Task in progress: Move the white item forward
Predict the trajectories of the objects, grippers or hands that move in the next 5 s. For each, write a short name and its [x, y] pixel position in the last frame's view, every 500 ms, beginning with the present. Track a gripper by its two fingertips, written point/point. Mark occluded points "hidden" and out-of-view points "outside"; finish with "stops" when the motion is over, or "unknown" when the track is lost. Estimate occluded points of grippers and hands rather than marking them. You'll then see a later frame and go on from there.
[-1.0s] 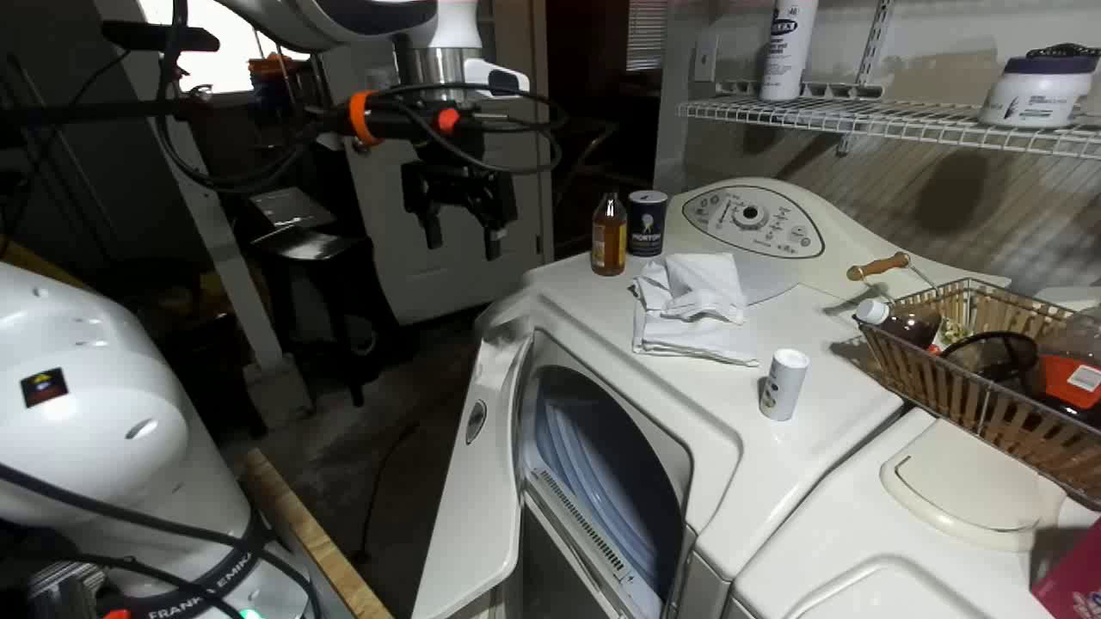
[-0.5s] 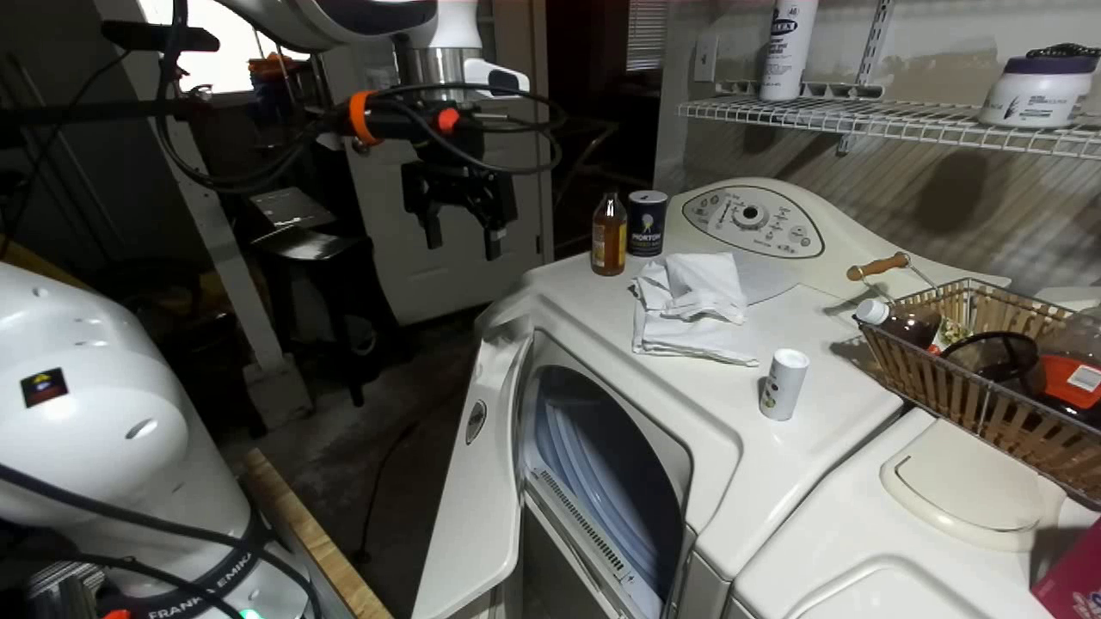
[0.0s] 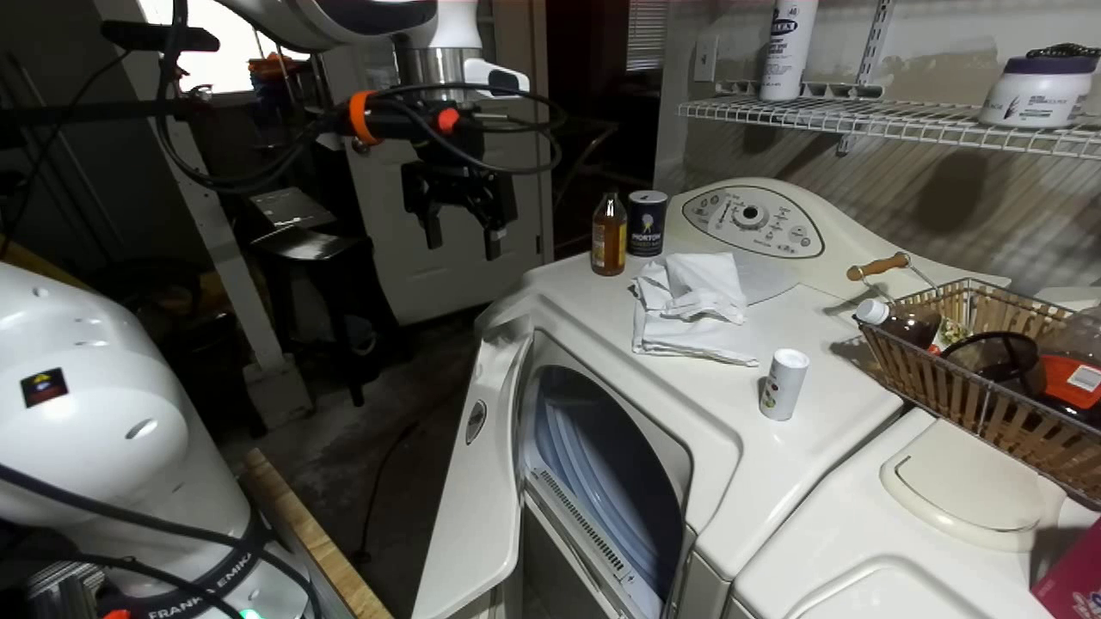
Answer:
small white cylindrical shaker: [783, 383] [783, 383] [783, 383] [783, 383] [783, 383] [783, 383] [783, 383] [783, 383] [784, 363] [786, 337] [777, 252]
gripper: [495, 257]/[441, 248] [541, 255]/[490, 241] [649, 299]/[599, 274] [732, 319]/[680, 288] [737, 317]/[685, 286] [754, 328]/[702, 295] [794, 354]/[741, 318] [817, 371]/[763, 335] [806, 386]/[777, 364] [805, 352]/[780, 336] [799, 243]/[772, 233]

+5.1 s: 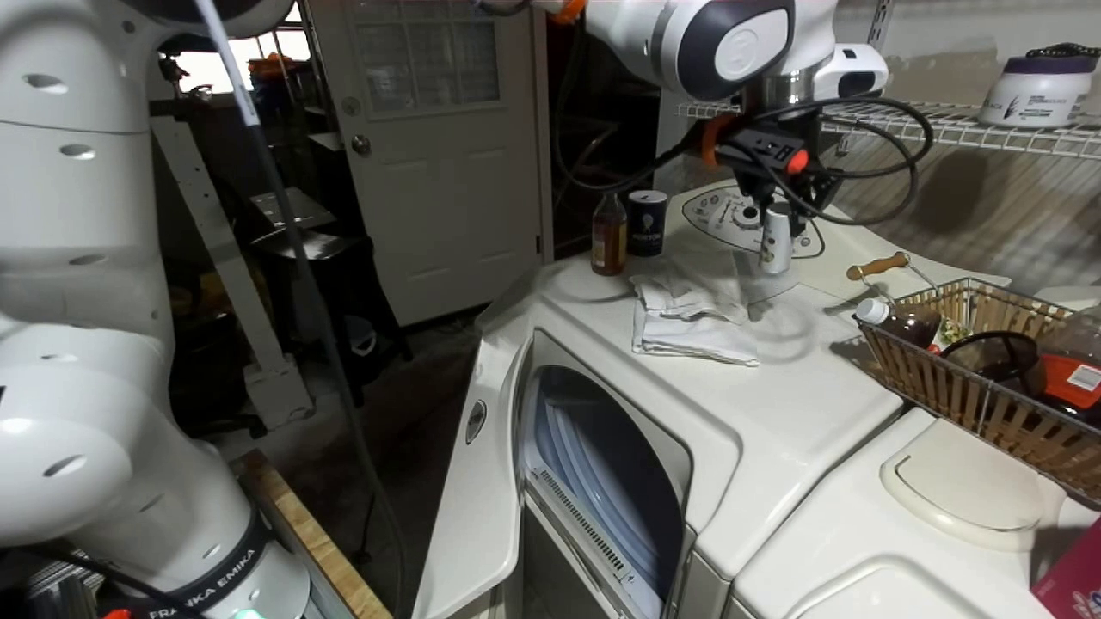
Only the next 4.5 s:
small white cylindrical shaker: [776, 239] [772, 203] [785, 237] [796, 274] [791, 299] stops
gripper: [797, 231]/[770, 222] [790, 194]/[764, 188] [802, 231]/[776, 226] [813, 271]/[787, 266] [814, 293]/[781, 287] [828, 270]/[772, 260] [820, 251]/[760, 234] [835, 233]/[774, 207] [835, 213]/[769, 188] [798, 202]/[726, 176]

